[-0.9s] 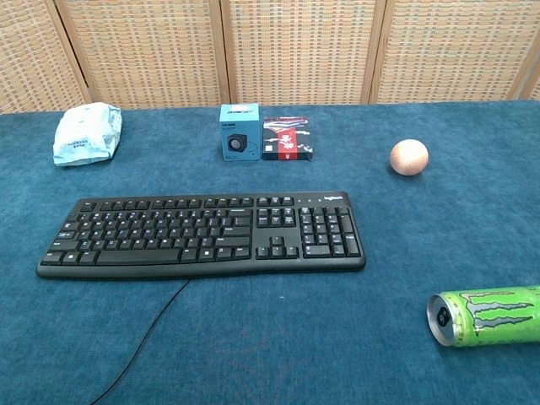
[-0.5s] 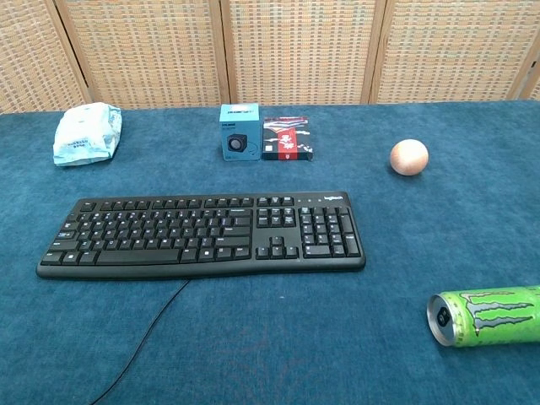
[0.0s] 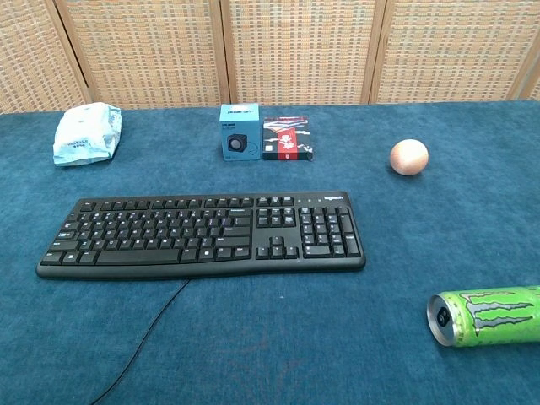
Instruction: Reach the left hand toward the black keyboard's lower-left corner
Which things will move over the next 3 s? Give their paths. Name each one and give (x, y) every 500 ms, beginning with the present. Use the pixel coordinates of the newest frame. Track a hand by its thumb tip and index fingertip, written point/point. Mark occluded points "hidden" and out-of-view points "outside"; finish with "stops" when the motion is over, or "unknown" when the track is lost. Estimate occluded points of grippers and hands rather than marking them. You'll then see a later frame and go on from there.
left robot hand: outside (4, 271)/(71, 243) (32, 264)/(90, 238) (31, 268)/(86, 243) (30, 261)/(83, 228) (13, 214)/(60, 167) outside

